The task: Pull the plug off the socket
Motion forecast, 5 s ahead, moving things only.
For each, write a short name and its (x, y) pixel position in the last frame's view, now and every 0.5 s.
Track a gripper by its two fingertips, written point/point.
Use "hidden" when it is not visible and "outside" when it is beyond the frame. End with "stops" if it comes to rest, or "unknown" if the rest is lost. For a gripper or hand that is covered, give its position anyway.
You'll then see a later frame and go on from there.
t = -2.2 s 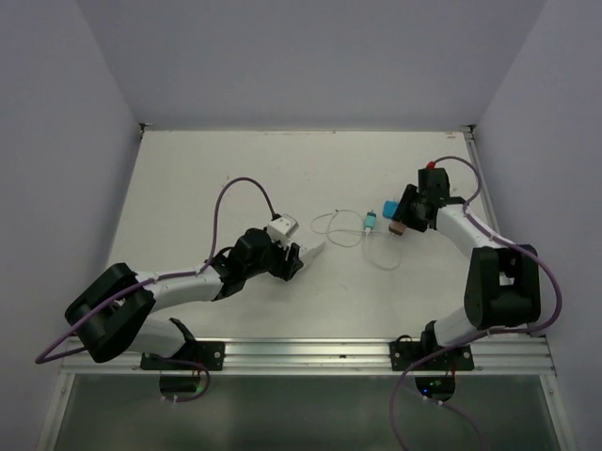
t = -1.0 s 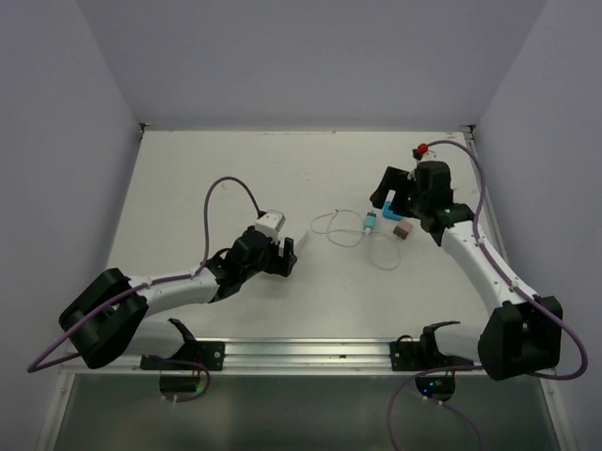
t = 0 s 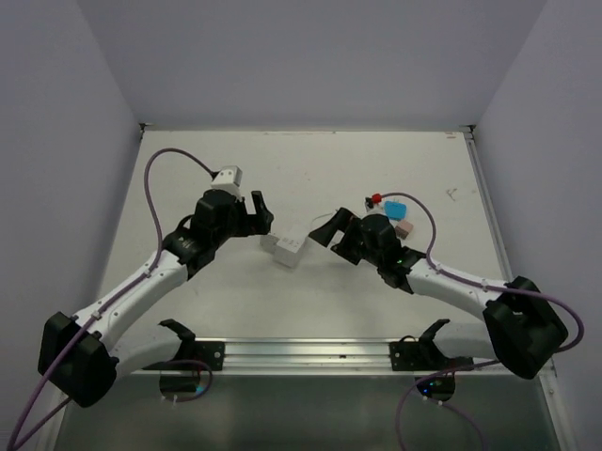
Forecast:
robot's left gripper: (241, 217)/(272, 216) (206, 225)/(236, 220) stops
robot's right gripper: (311, 234)/(331, 247) (290, 243)/(308, 257) (286, 246)/(300, 261) (287, 245)/(298, 258) (299, 238)/(309, 250) (291, 225)/(299, 232) (297, 216)/(312, 227) (302, 229)/(318, 246) (287, 239)/(302, 256) (285, 238)/(298, 255) (286, 239)/(294, 251)

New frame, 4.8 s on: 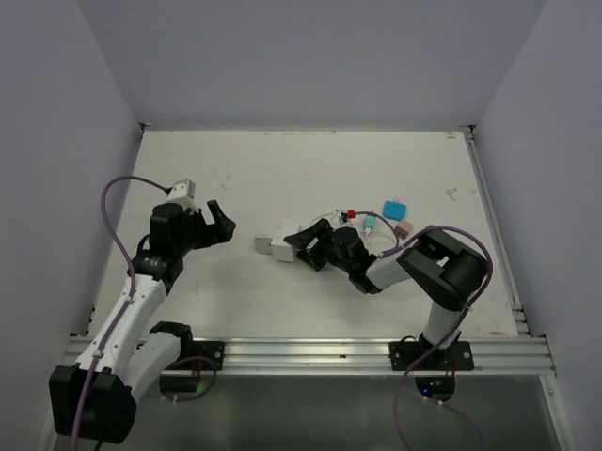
white cube socket: (284, 247) (291, 245) (301, 243) (307, 237) (315, 239) (317, 242) (318, 248) (338, 243) (342, 244) (340, 251) (330, 263)
flat white adapter plug: (263, 244) (270, 243) (279, 244) (285, 243) (293, 246) (296, 249) (296, 255) (297, 265) (281, 249) (276, 232) (279, 225)
white charger block: (291, 230) (293, 228) (297, 226) (296, 222) (301, 222) (303, 225) (305, 232) (325, 226) (330, 229) (327, 236) (315, 248)
robot's left gripper: (205, 229)/(234, 224) (211, 229)/(238, 225) (233, 226)/(255, 232) (257, 230)/(275, 244) (281, 236)/(298, 251) (294, 244)/(303, 253) (298, 251)/(301, 254) (302, 260)/(304, 263) (290, 253)/(293, 255) (275, 225)/(279, 225) (271, 221)/(284, 220)
robot's right gripper: (286, 239)/(294, 251) (292, 237)/(299, 249) (302, 232)/(308, 244) (310, 228)/(314, 238) (316, 227)/(322, 236) (318, 230)/(324, 238) (319, 234)/(324, 243) (334, 235)/(338, 244) (345, 234)/(351, 243) (340, 240)/(346, 248) (333, 251)/(340, 257)

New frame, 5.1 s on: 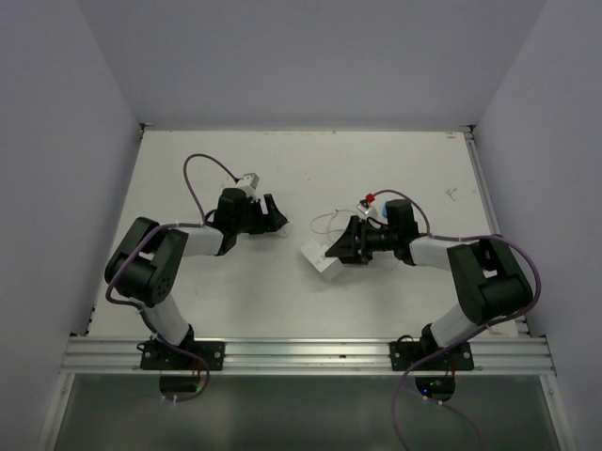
robot's left gripper: (266, 221)/(286, 220) (244, 206)/(270, 205) (227, 212)/(256, 213) (226, 220)/(254, 221) (227, 222)/(256, 223) (227, 223)/(256, 224) (232, 227)/(259, 226) (258, 243)/(282, 237) (279, 247)/(298, 237) (288, 250)/(304, 240) (299, 245)/(306, 240)
robot's right gripper: (326, 254)/(334, 260) (320, 258)/(328, 263) (324, 255)/(335, 261) (331, 243)/(350, 245) (324, 257)/(349, 244) (319, 268)/(344, 250) (323, 266)/(339, 254) (316, 268)/(332, 256) (311, 273)/(326, 261) (308, 267)/(324, 257) (310, 267)/(326, 257)

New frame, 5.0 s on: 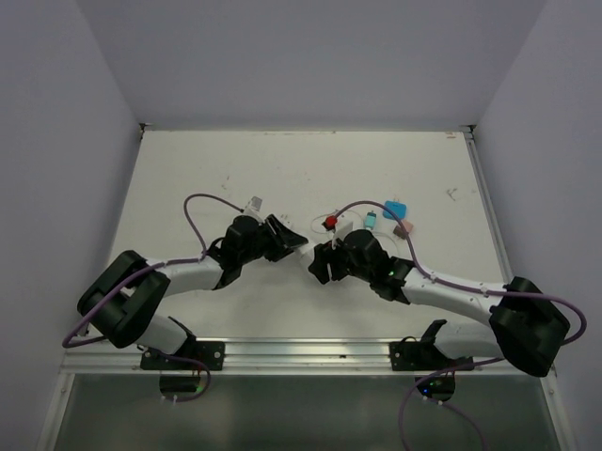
white cube socket: (320, 266) (320, 265) (318, 260) (314, 256) (308, 253) (309, 250) (318, 262) (327, 271) (332, 272) (332, 272) (319, 270)
white charger block: (304, 249) (304, 246) (301, 241) (295, 233) (291, 231) (295, 226) (264, 211) (244, 217) (254, 222) stops
robot's left gripper: (299, 245)/(306, 240) (298, 242)/(302, 236) (294, 234)/(297, 227) (286, 227)/(289, 220) (281, 222)/(284, 215) (287, 215)/(291, 209) (258, 207)/(263, 200) (236, 212)/(241, 206) (248, 216)/(253, 210) (246, 219)/(262, 204) (205, 195)/(231, 182)
robot's right gripper: (310, 267)/(326, 257) (311, 266)/(327, 255) (309, 259)/(324, 248) (305, 254)/(320, 242) (296, 253)/(313, 243) (299, 249)/(317, 241) (311, 265)/(328, 255) (321, 275)/(338, 264) (326, 275)/(343, 263) (326, 274)/(344, 263) (313, 273)/(330, 261)

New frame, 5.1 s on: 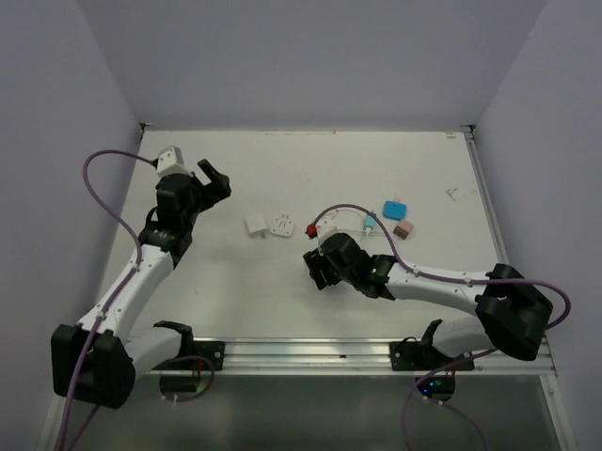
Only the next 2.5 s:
white cube socket: (317, 270) (313, 268) (304, 265) stops
robot's left gripper: (198, 192)/(226, 178) (157, 193)/(193, 183) (142, 187)/(181, 178) (88, 178)/(134, 165) (63, 182)/(112, 165) (78, 183)/(125, 168)
robot's right gripper: (312, 273)/(329, 261) (310, 283)/(334, 264) (319, 250)/(349, 231) (420, 206)/(465, 203) (490, 215)/(537, 220) (489, 213)/(537, 217)

